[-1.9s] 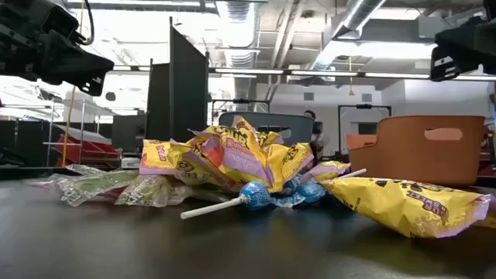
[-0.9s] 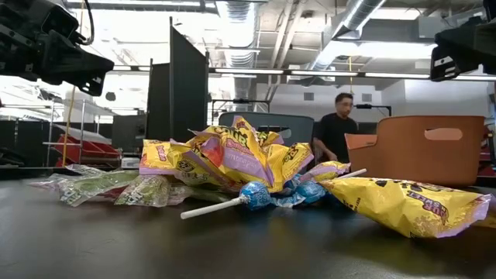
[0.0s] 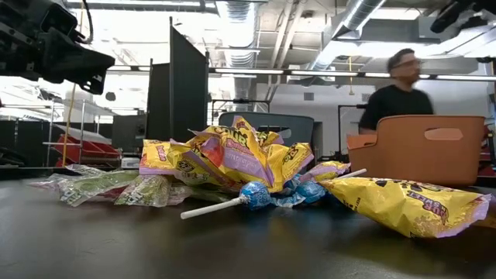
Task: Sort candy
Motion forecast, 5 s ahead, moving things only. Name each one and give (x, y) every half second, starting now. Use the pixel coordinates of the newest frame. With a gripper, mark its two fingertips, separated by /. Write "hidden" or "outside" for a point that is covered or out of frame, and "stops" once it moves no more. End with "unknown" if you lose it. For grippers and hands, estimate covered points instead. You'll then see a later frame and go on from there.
yellow candy packet: (325, 174) (325, 174) (325, 174) (325, 174) (324, 170) (321, 162) hidden hidden hidden (423, 2) hidden
robot's left gripper: (109, 62)/(109, 62) (110, 60)/(109, 60) (115, 53)/(114, 52) (126, 62)/(125, 61) (129, 66)/(125, 60) (128, 72)/(124, 66) (129, 51)/(125, 46) (129, 45)/(125, 40) stops
robot's right gripper: outside outside (301, 42)/(300, 45) (321, 101)/(314, 103) (348, 170)/(320, 165) (332, 174)/(330, 174) (317, 58)/(317, 58) outside outside outside outside

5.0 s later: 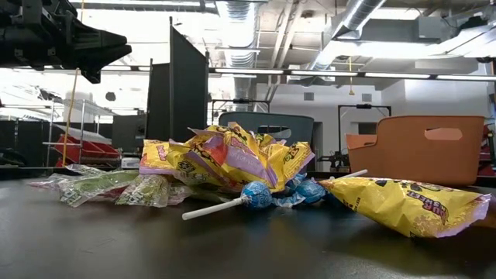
yellow candy packet: (409, 205) (409, 205) (409, 205) (406, 200) (392, 182) hidden hidden hidden hidden hidden hidden
robot's left gripper: (129, 47)/(125, 39) (129, 47)/(125, 39) (129, 59)/(125, 49) (129, 64)/(125, 54) stops
robot's right gripper: outside outside (429, 86)/(395, 118) (448, 236)/(391, 210) (400, 166)/(397, 166) outside outside outside outside outside/(476, 54) (379, 101)/(358, 99)

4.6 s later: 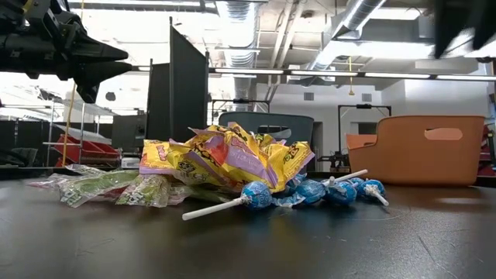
blue lollipop: (354, 187) (354, 187) (354, 187) (354, 187) (354, 187) (354, 187) (352, 187) (341, 177) (323, 161) (305, 144) (266, 75)
robot's right gripper: (465, 55)/(428, 61) (377, 115)/(356, 112) (383, 167)/(369, 162) (371, 185)/(356, 178) (366, 185)/(351, 180) (363, 186)/(345, 180) (360, 185)/(342, 180) (363, 199)/(347, 193) (360, 194)/(359, 194) (327, 149)/(327, 149) (280, 86)/(280, 86)

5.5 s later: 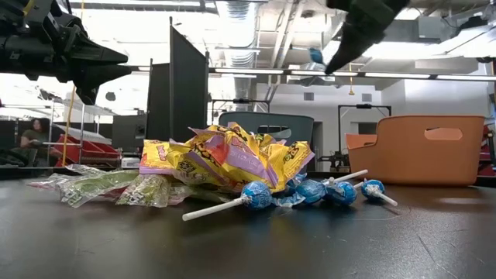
blue lollipop: (320, 60) (364, 71) (401, 82) (407, 93) hidden hidden hidden hidden hidden hidden hidden
blue lollipop: (291, 183) (291, 183) (291, 183) (291, 183) (291, 183) (291, 183) (291, 183) (289, 184) (294, 183) (307, 183) (320, 181)
grey plastic bin: (266, 144) (266, 144) (266, 144) (266, 144) (266, 144) (266, 144) (266, 144) (263, 144) (258, 144) (247, 142) (239, 150)
robot's right gripper: (328, 72)/(328, 72) (372, 83)/(372, 83) (413, 90)/(413, 90) (416, 107)/(419, 106) (397, 123)/(404, 119) (336, 108)/(334, 106) (312, 152)/(309, 144) (291, 180)/(287, 167) (301, 184)/(293, 175) (302, 183)/(296, 179) (311, 184)/(308, 182)

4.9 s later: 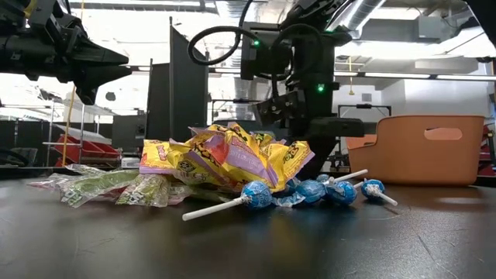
blue lollipop: (318, 182) (329, 175) (340, 167) (346, 153) (323, 88) (378, 73) hidden hidden hidden hidden hidden
blue lollipop: (376, 192) (376, 192) (376, 192) (376, 192) (376, 192) (376, 192) (376, 192) (376, 192) (376, 192) (376, 192) (374, 175)
robot's right gripper: (311, 184)/(308, 182) (318, 189)/(313, 186) (321, 189)/(321, 189) (328, 157)/(328, 157) (294, 68)/(294, 68) (364, 66)/(364, 66) (387, 95)/(392, 92) (345, 88)/(352, 86) (387, 118)/(365, 115) (391, 194)/(361, 178) (402, 209)/(378, 195)

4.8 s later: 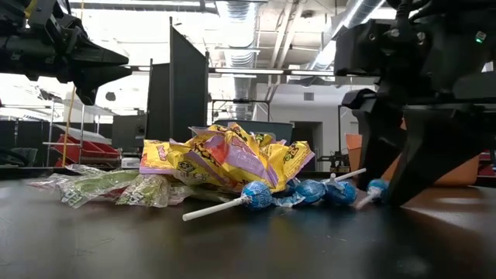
blue lollipop: (376, 192) (370, 149) (364, 106) (351, 77) (367, 79) (404, 96) hidden hidden hidden hidden hidden
robot's left gripper: (130, 70)/(127, 60) (130, 69)/(127, 60) (130, 69)/(127, 60) (130, 70)/(127, 60) (130, 70)/(127, 61) (130, 70)/(127, 60) (130, 70)/(127, 61) (130, 70)/(127, 61) (129, 76)/(126, 66) (131, 75)/(129, 65) (131, 82)/(130, 74)
robot's right gripper: (396, 209)/(367, 191) (403, 208)/(394, 204) (391, 136)/(387, 135) (333, 59)/(333, 60) (373, 86)/(375, 86) (404, 107)/(410, 105) (386, 110)/(402, 105) (333, 47)/(337, 57) (370, 51)/(356, 62) (324, 137)/(304, 127) (301, 148)/(287, 141)

